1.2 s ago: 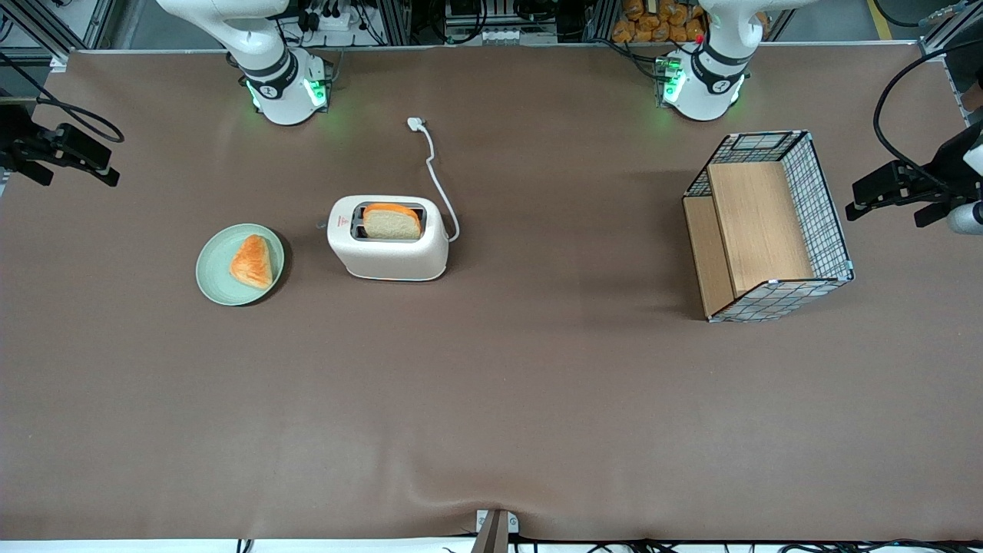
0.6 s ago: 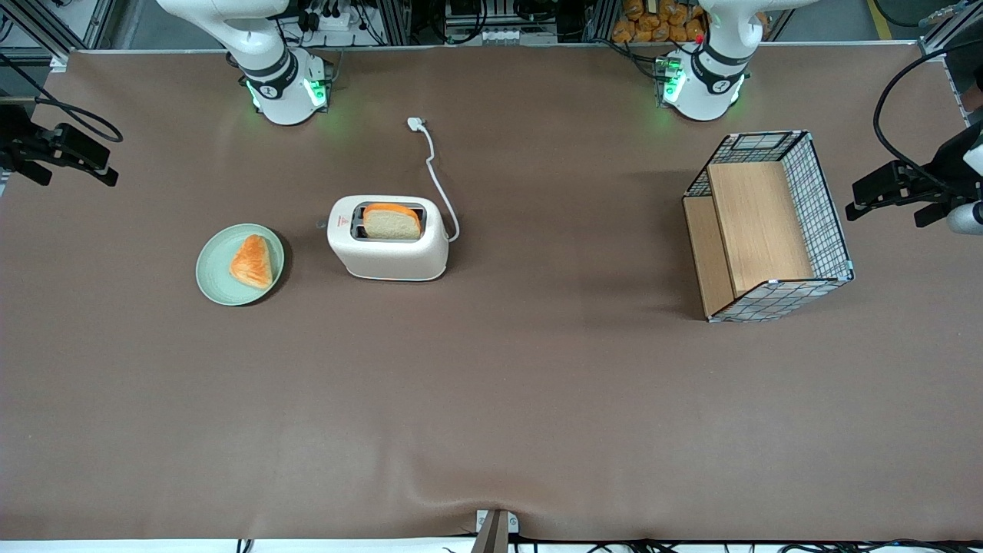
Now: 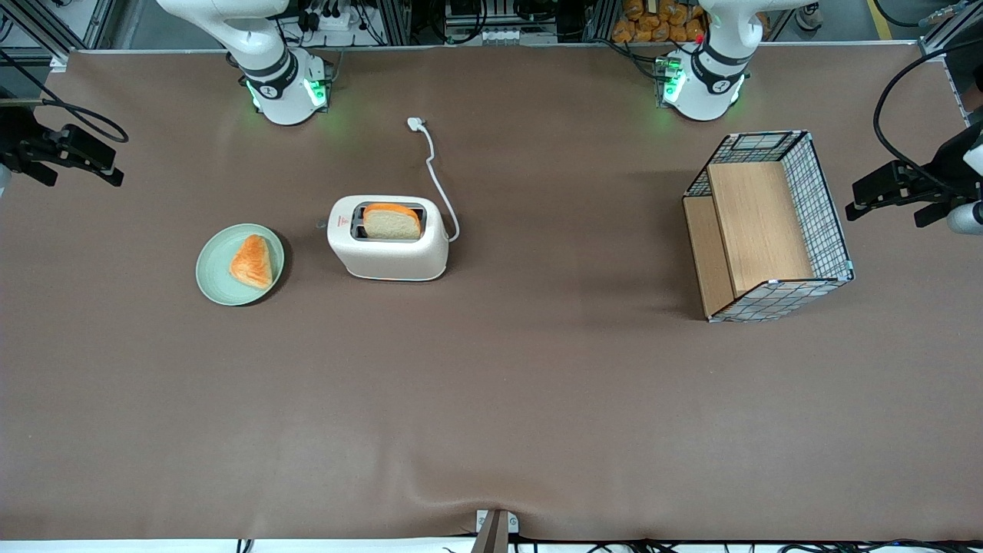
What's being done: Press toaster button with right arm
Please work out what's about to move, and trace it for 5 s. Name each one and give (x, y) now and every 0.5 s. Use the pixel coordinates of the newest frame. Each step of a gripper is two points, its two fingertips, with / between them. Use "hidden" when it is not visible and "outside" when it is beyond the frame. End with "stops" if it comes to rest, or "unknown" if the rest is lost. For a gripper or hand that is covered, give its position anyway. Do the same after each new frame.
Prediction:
gripper: (59, 180)/(119, 182) (62, 178)/(122, 180) (63, 177)/(122, 179) (70, 178)/(129, 179) (97, 184)/(127, 184) (132, 189)/(132, 189) (199, 205)/(199, 204) (249, 209)/(249, 209) (289, 212)/(289, 212) (314, 218)/(314, 219) (325, 222)/(325, 222)

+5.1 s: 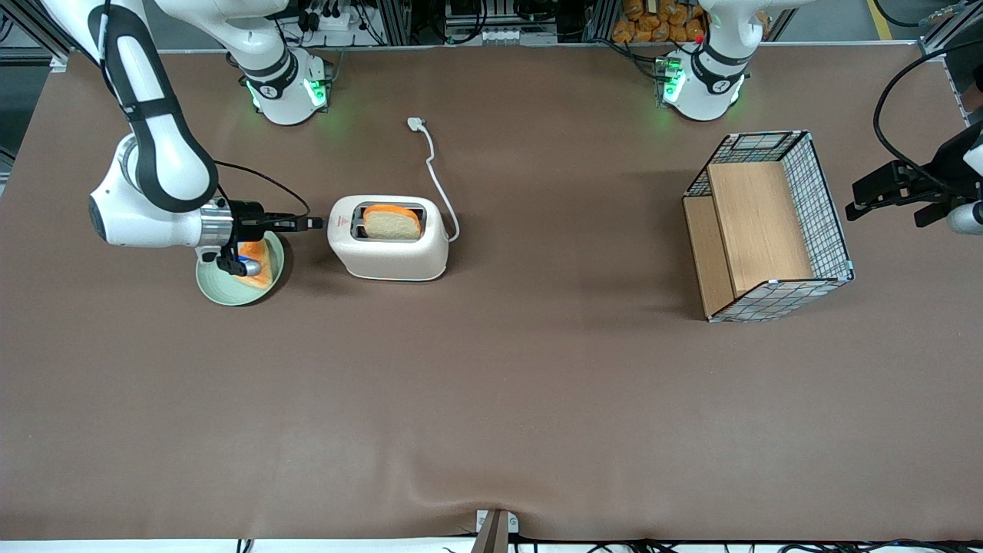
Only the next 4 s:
gripper: (326, 222)/(326, 222) (328, 224)/(328, 224) (332, 229)/(332, 229) (335, 232)/(335, 232) (334, 228)/(334, 228) (282, 219)/(282, 219) (211, 191)/(221, 193) (134, 169)/(185, 174) (98, 181)/(155, 186)

